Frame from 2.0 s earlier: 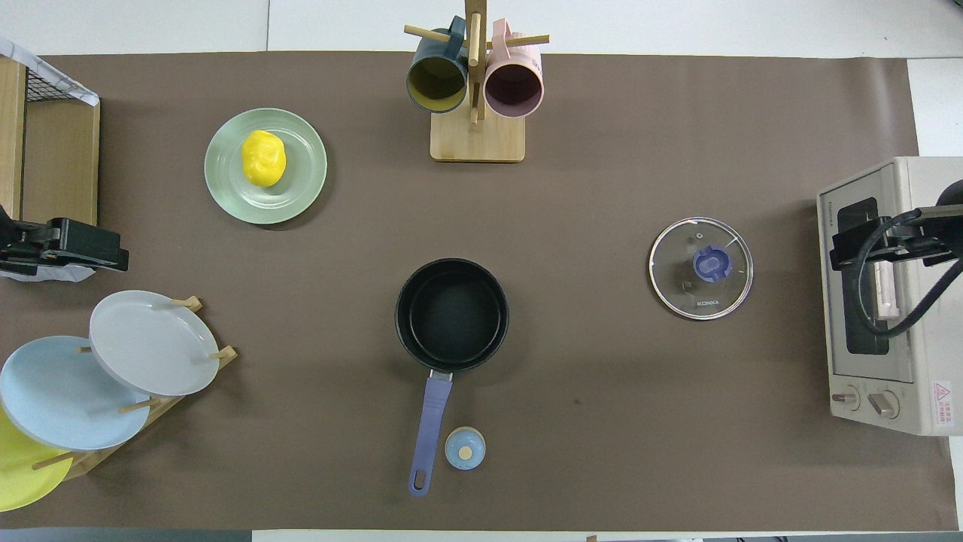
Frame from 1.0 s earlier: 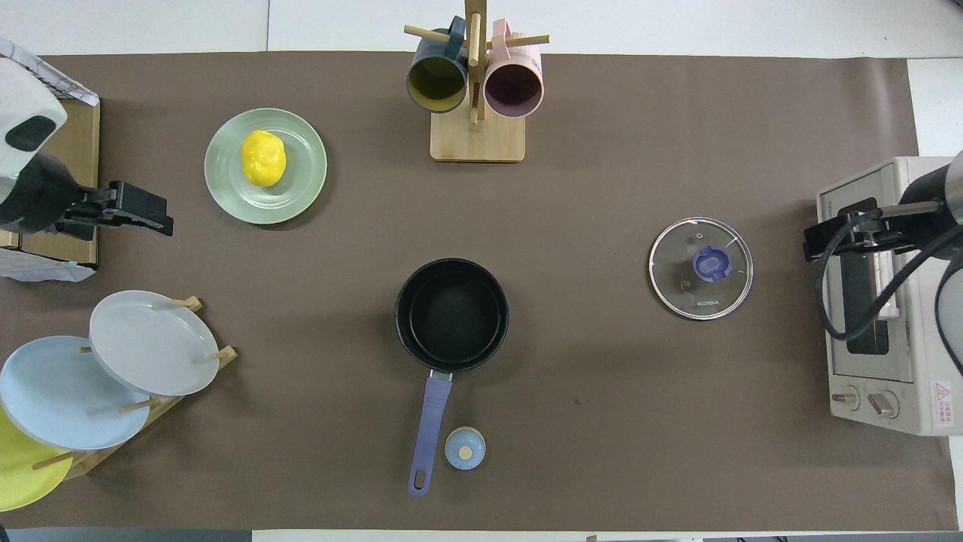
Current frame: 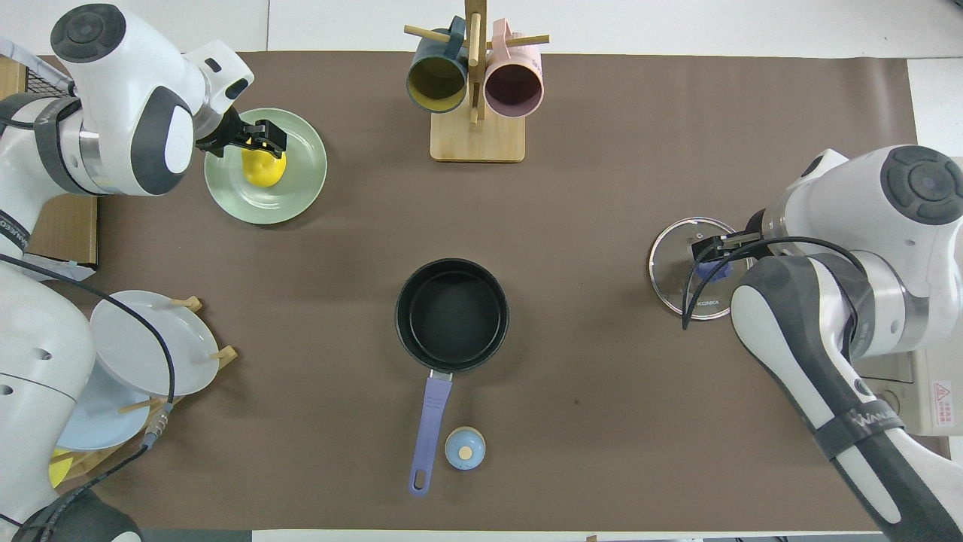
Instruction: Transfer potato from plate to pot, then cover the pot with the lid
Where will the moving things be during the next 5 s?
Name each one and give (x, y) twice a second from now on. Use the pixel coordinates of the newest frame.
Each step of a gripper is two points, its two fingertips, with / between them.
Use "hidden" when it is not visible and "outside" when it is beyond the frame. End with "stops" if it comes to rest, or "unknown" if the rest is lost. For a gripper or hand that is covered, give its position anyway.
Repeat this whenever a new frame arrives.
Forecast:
yellow potato: (263, 158) (263, 158) (264, 163) (266, 178) (328, 233) (444, 315) (456, 324) (453, 328) hidden hidden hidden
glass lid with blue knob: (700, 268) (700, 268) (700, 268) (700, 268) (700, 268) (706, 249) (700, 236) (673, 237) (656, 239) (648, 240) (639, 243)
robot's left gripper: (275, 150)/(221, 150) (283, 153)/(230, 152) (280, 154)/(244, 153) (266, 141)/(228, 143) (348, 215)/(301, 225) (467, 300)/(425, 307) (473, 310)/(435, 316) (468, 314)/(432, 319) (475, 324)/(438, 326) (480, 323)/(431, 326) (468, 311)/(412, 313)
robot's right gripper: (761, 247)/(702, 255) (743, 256)/(689, 269) (737, 255)/(686, 270) (731, 257)/(682, 271) (722, 259)/(687, 269) (732, 239)/(695, 250) (725, 220)/(686, 234) (703, 223)/(662, 236) (683, 226)/(641, 238) (676, 228)/(633, 238) (674, 228)/(631, 239)

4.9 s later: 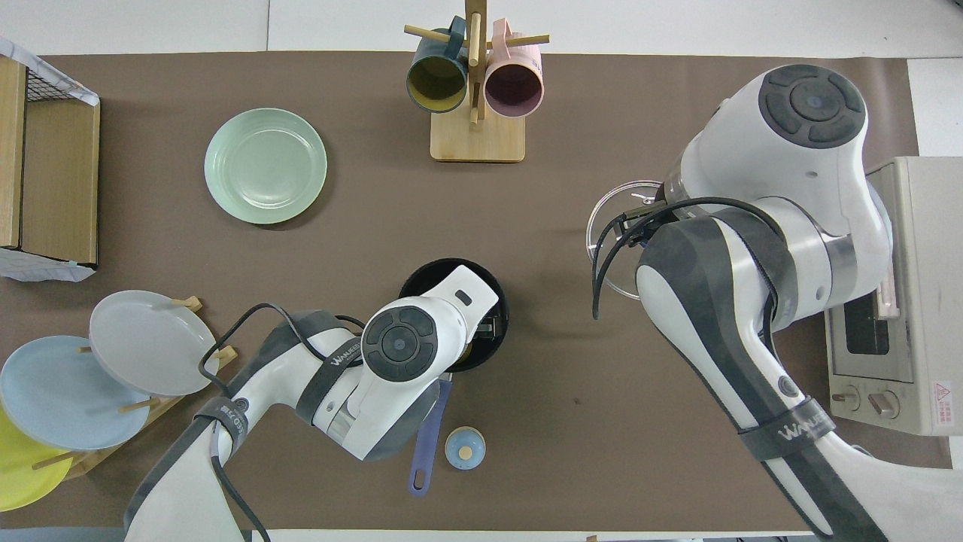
glass lid with blue knob: (645, 241) (614, 249) (478, 307) (450, 312) stops
robot's left gripper: (478, 319)/(423, 322) (394, 260)/(328, 267) (216, 233)/(141, 233) (159, 243)/(83, 241) (135, 244)/(54, 243) (139, 255)/(58, 254) stops
robot's right gripper: (674, 228)/(631, 239) (646, 238)/(602, 245) (510, 297)/(463, 300) (471, 307)/(428, 311) (476, 309)/(434, 313) (480, 312)/(438, 316) (472, 316)/(431, 321) (475, 311)/(434, 317) (471, 308)/(430, 314) (471, 308)/(430, 314) (484, 298)/(424, 305)

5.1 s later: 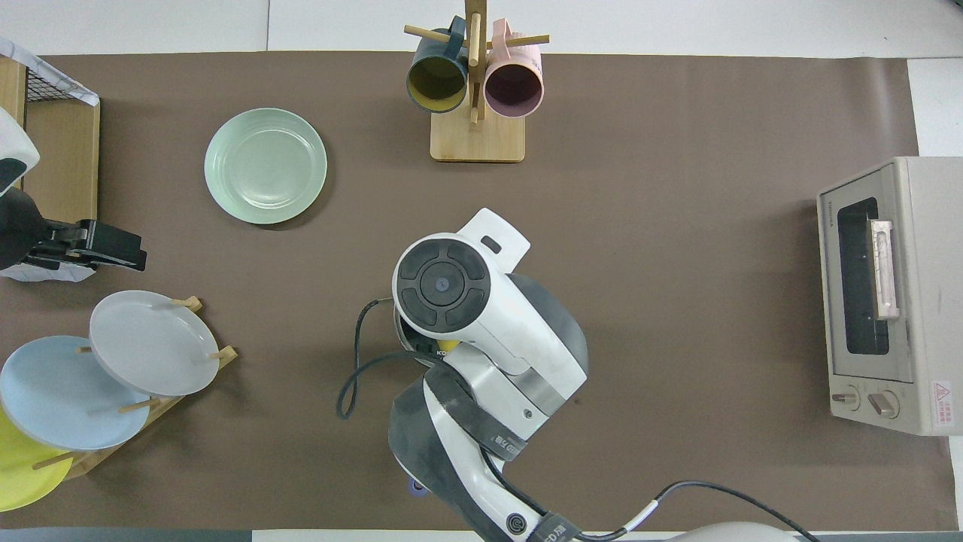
robot's right gripper: (493, 290)/(431, 296) (610, 240)/(536, 246) (804, 237)/(719, 246) (945, 249)/(855, 257) (958, 256)/(868, 264) (957, 252)/(867, 261) (960, 254)/(870, 263) (953, 253)/(864, 262) (954, 256)/(867, 262) (943, 255)/(857, 263) (939, 255)/(853, 263)

